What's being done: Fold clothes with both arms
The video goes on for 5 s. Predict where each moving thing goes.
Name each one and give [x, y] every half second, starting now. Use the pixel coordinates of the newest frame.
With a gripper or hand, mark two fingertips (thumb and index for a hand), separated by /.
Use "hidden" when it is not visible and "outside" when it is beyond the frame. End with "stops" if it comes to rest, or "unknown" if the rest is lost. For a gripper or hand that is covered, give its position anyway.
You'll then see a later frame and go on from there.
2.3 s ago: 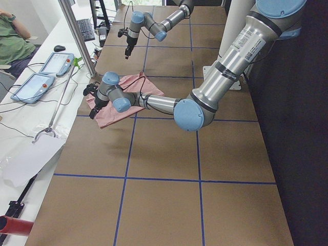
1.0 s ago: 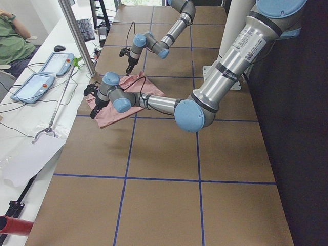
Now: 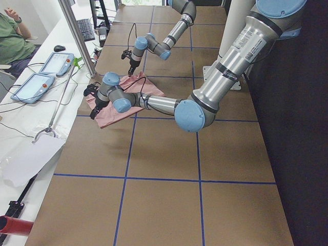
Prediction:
pink shirt: [123, 98] [123, 98] [124, 97] [135, 86] [144, 77] stops
hand on the right: [6, 12]/[6, 9] [8, 14]/[6, 11] [10, 15]/[7, 12] [10, 14]/[6, 11] [10, 13]/[6, 11] [10, 13]/[6, 11] [12, 13]/[9, 11] [14, 13]/[11, 11] stops
robot's left gripper: [93, 119]/[101, 110] [93, 119]/[101, 110] [93, 118]/[101, 109] [93, 117]/[101, 108] [95, 114]/[102, 105] [95, 113]/[103, 104] [95, 112]/[103, 103] [97, 109]/[104, 100] stops
robot's right gripper: [130, 78]/[132, 76] [132, 76]/[132, 76] [133, 73]/[133, 73] [144, 65]/[144, 65] [158, 59]/[158, 59] [164, 61]/[164, 61] [164, 62]/[164, 60] [161, 61]/[161, 54] [163, 67]/[162, 61] [166, 67]/[164, 62] [170, 66]/[168, 62]

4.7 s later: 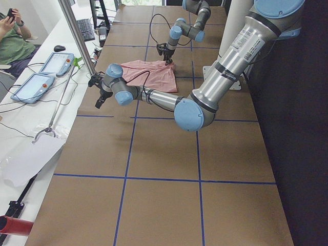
hand on the right: [15, 12]/[12, 10] [15, 12]/[13, 10] [16, 12]/[14, 11] [16, 12]/[14, 11] [17, 12]/[15, 11] [13, 16]/[10, 16] stops
robot's left gripper: [99, 108]/[106, 99] [99, 108]/[106, 99] [99, 108]/[106, 99] [99, 108]/[107, 99] [100, 108]/[107, 98] [100, 107]/[107, 98] [103, 106]/[110, 97] [104, 105]/[111, 95] [105, 104]/[112, 94] [111, 99]/[117, 89] [142, 90]/[145, 79]
robot's right gripper: [167, 66]/[165, 62] [171, 66]/[170, 62] [172, 66]/[171, 64] [170, 65]/[169, 63] [171, 66]/[169, 63] [171, 66]/[169, 64] [170, 65]/[170, 65] [170, 62]/[170, 62] [175, 63]/[175, 62] [170, 58]/[169, 53] [167, 54]/[168, 50]

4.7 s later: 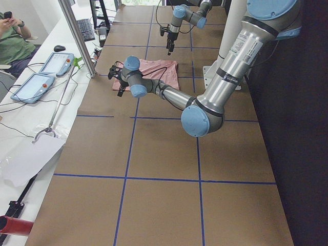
black smartphone: [8, 17] [8, 17] [8, 18] [10, 19] [10, 19] [10, 19] [10, 19] [11, 19] [16, 22] [26, 28] [36, 34]
hand on the left: [6, 20]/[11, 19] [6, 21]/[11, 19] [6, 22]/[11, 20] [6, 22]/[12, 20] [7, 23]/[12, 20] [7, 23]/[12, 20] [7, 23]/[12, 20] [7, 23]/[12, 21] [13, 26]/[18, 24] [24, 30]/[28, 29] [34, 35]/[39, 35]
hand on the right: [12, 17]/[9, 19] [13, 16]/[10, 18] [14, 15]/[11, 16] [15, 15]/[13, 16] [16, 15]/[14, 15] [16, 15]/[14, 15] [16, 15]/[14, 16] [16, 15]/[14, 16] [21, 18]/[20, 19] [29, 24]/[30, 24] [37, 31]/[41, 30]
robot's left gripper: [120, 95]/[125, 85] [154, 90]/[155, 79] [169, 90]/[168, 82] [172, 91]/[171, 84] [175, 91]/[175, 84] [176, 90]/[176, 85] [176, 88]/[176, 87] stops
robot's right gripper: [169, 56]/[168, 50] [165, 53]/[167, 50] [164, 53]/[166, 50] [164, 53]/[166, 50] [164, 53]/[166, 50] [164, 53]/[166, 50] [166, 57]/[169, 54] [173, 64]/[177, 60] [173, 68]/[177, 64] [174, 69]/[177, 65] [174, 67]/[175, 67]

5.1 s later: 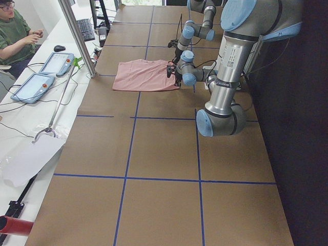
pink shirt: [147, 76] [154, 75] [161, 74] [159, 75] [157, 77] [154, 78] stops
black smartphone: [37, 35] [45, 36] [53, 38] stops
black computer mouse: [59, 48] [59, 48] [59, 48] [59, 48] [59, 48] [60, 48] [63, 49] [65, 49] stops
hand on the left: [36, 36]/[40, 36] [44, 37]/[48, 37] [51, 38]/[55, 39] [54, 40]/[59, 41] [57, 42]/[62, 43] [60, 45]/[66, 45] [64, 46]/[70, 47] [63, 44]/[68, 45] [59, 42]/[64, 42] [55, 39]/[59, 38] [54, 39]/[58, 38]
hand on the right: [39, 32]/[43, 31] [42, 32]/[45, 32] [44, 32]/[48, 34] [43, 35]/[45, 37] [42, 37]/[43, 40] [41, 39]/[40, 44] stops
robot's left gripper: [176, 85]/[176, 85] [180, 74]/[180, 74] [185, 63]/[185, 63] [160, 71]/[160, 71] [145, 80]/[145, 80] [142, 86]/[142, 86] [138, 88]/[139, 85] [130, 93]/[135, 84] [130, 93]/[135, 84] [132, 93]/[136, 83] [145, 92]/[147, 83]
robot's right gripper: [174, 67]/[174, 67] [177, 58]/[177, 58] [182, 48]/[182, 48] [161, 57]/[161, 57] [147, 64]/[147, 64] [146, 65]/[146, 65] [145, 66]/[148, 63] [155, 74]/[157, 67] [149, 73]/[150, 65] [136, 64]/[138, 56] [133, 61]/[135, 53]

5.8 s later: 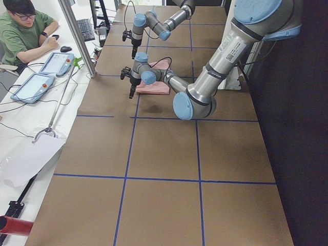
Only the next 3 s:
green-handled reacher tool: [60, 99] [60, 99] [60, 99] [60, 99] [60, 99] [58, 92] [57, 89]
hand on the left: [53, 39]/[57, 39] [54, 40]/[57, 39] [58, 43]/[61, 45] [64, 47]/[67, 53] [68, 50]/[72, 59] [65, 50]/[70, 49] [64, 49]/[69, 45]
robot's left gripper: [130, 99]/[132, 91] [122, 95]/[127, 86] [118, 108]/[128, 100] [129, 157]/[139, 143] [143, 177]/[149, 158] [146, 177]/[152, 158] [147, 177]/[153, 158]
robot's right gripper: [134, 60]/[136, 53] [138, 48]/[139, 41] [148, 18]/[146, 13] [166, 7]/[164, 3] [171, 7]/[170, 3] stops

